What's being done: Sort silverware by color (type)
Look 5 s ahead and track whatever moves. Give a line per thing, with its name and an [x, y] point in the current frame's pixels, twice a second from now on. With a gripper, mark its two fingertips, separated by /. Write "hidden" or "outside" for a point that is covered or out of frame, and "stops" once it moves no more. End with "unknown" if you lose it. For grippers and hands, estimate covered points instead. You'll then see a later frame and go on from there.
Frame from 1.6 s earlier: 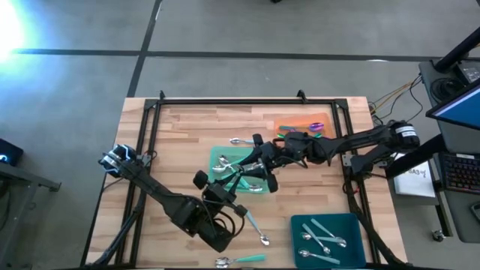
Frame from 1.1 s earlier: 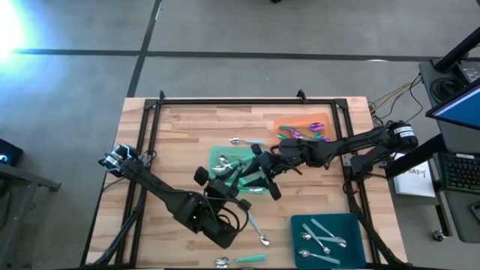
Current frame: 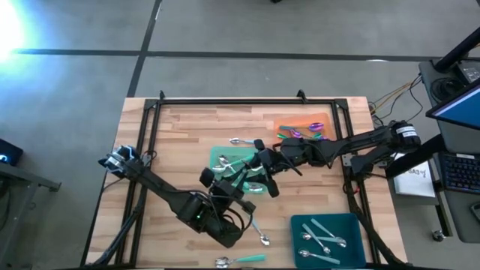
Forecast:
robot's left gripper: [245, 168]/[247, 170] [245, 165]/[247, 167] [245, 172]/[249, 176] [239, 180]/[242, 185] [230, 194]/[232, 198] [224, 197]/[226, 201] [219, 195]/[221, 200] [209, 200]/[211, 205] [203, 211]/[204, 216] [198, 217]/[200, 222] [198, 215]/[200, 219]
robot's right gripper: [242, 179]/[240, 170] [239, 176]/[239, 172] [240, 169]/[240, 167] [249, 165]/[249, 164] [251, 175]/[251, 173] [254, 182]/[255, 176] [261, 206]/[261, 202] [260, 215]/[261, 211] [253, 224]/[255, 220] [253, 224]/[254, 221] [259, 228]/[259, 227]

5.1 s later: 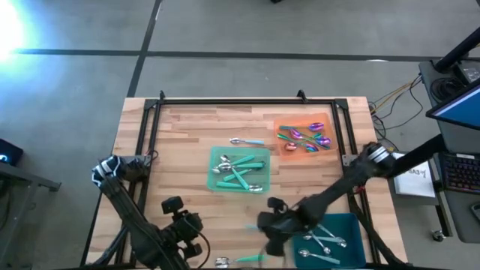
blue-handled spoon: [267, 229] [304, 236] [326, 233] [330, 236] [335, 248] stops
green-handled spoon: [240, 260] [240, 260] [240, 260] [240, 260] [240, 260] [240, 260] [240, 260] [238, 260] [236, 254] [234, 244] [225, 227]
robot's left gripper: [199, 214]/[201, 218] [198, 212]/[200, 217] [202, 215]/[204, 220] [205, 226]/[207, 231] [202, 242]/[203, 248] [201, 252]/[201, 257] [199, 257]/[200, 263] [197, 261]/[197, 267] [196, 261]/[196, 267] [204, 253]/[204, 259] [207, 250]/[208, 256]
robot's right gripper: [261, 230]/[261, 229] [303, 238]/[304, 237] [318, 240]/[319, 238] [322, 250]/[323, 241] [292, 251]/[292, 243] [270, 265]/[268, 257] [265, 265]/[263, 258] [256, 264]/[255, 257] [255, 262]/[254, 255] [252, 246]/[252, 242] [245, 219]/[246, 215]

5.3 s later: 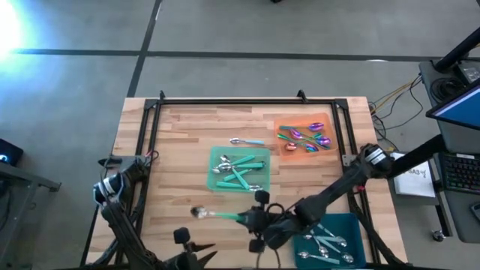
green-handled spoon: [218, 215] [215, 226] [213, 231] [214, 228] [215, 225] [217, 221] [222, 214] [227, 207] [240, 180] [241, 173] [239, 172]
robot's left gripper: [215, 245]/[217, 251] [220, 236]/[223, 241] [223, 232]/[226, 237] [223, 230]/[226, 236] [225, 220]/[229, 226] [226, 213]/[230, 218] [228, 210]/[230, 213] [233, 196]/[234, 198] [238, 174]/[239, 175] [236, 157]/[236, 158] [244, 173]/[244, 174]
robot's right gripper: [238, 218]/[239, 214] [231, 229]/[232, 224] [230, 232]/[230, 228] [231, 227]/[231, 222] [232, 225]/[232, 220] [232, 220]/[232, 215] [232, 215]/[233, 210] [237, 198]/[240, 191] [264, 174]/[268, 164] [281, 158]/[284, 149] [288, 152]/[290, 144]

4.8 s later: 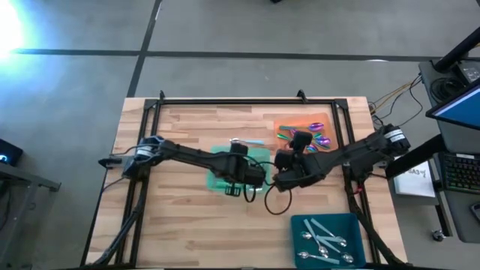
robot's left gripper: [239, 166]/[239, 167] [248, 177]/[247, 179] [235, 165]/[234, 171] [236, 152]/[236, 159] [247, 134]/[247, 141] [247, 136]/[246, 142] [245, 140]/[244, 145] [242, 134]/[242, 140] [241, 144]/[241, 148] [243, 141]/[243, 145] [244, 140]/[243, 144]
robot's right gripper: [286, 151]/[289, 143] [291, 161]/[294, 153] [292, 162]/[294, 154] [283, 145]/[285, 137] [291, 145]/[294, 138] stops

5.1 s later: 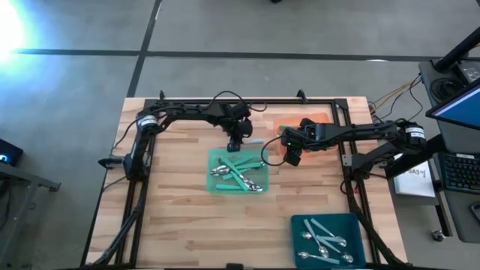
blue-handled spoon: [247, 142] [243, 136] [244, 136] [245, 136] [245, 136] [244, 141] [243, 141] [241, 140] [240, 140] [235, 141] [230, 137]
robot's left gripper: [243, 138]/[242, 142] [239, 133]/[239, 138] [245, 131]/[246, 135] [249, 125]/[251, 128] [241, 129]/[242, 134] [232, 138]/[232, 143] [238, 140]/[238, 144] [247, 149]/[246, 153] [243, 149]/[242, 153] [235, 148]/[235, 153] [222, 138]/[223, 142]

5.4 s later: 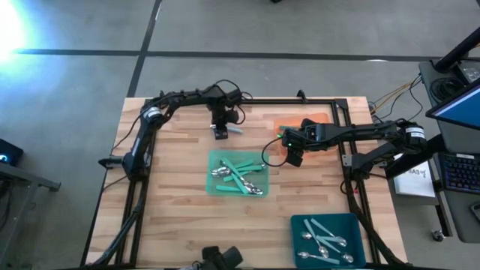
blue-handled spoon: [227, 128] [229, 127] [229, 127] [229, 127] [232, 123] [238, 112] [240, 108] [242, 106] [240, 108] [245, 120] [255, 133]
robot's left gripper: [219, 129]/[220, 133] [227, 129]/[227, 133] [228, 125]/[227, 129] [226, 130]/[226, 130] [228, 126]/[228, 126] [235, 114]/[235, 114] [239, 109]/[239, 109] [241, 107]/[241, 107] [238, 108]/[238, 108] [242, 121]/[242, 121] [250, 136]/[250, 137]
robot's right gripper: [292, 146]/[296, 139] [292, 146]/[296, 139] [292, 146]/[296, 139] [293, 146]/[296, 139] [293, 146]/[296, 139] [302, 144]/[306, 137] [308, 128]/[312, 122] [320, 119]/[325, 113] [319, 114]/[326, 110] [301, 119]/[307, 115] [276, 134]/[281, 128]

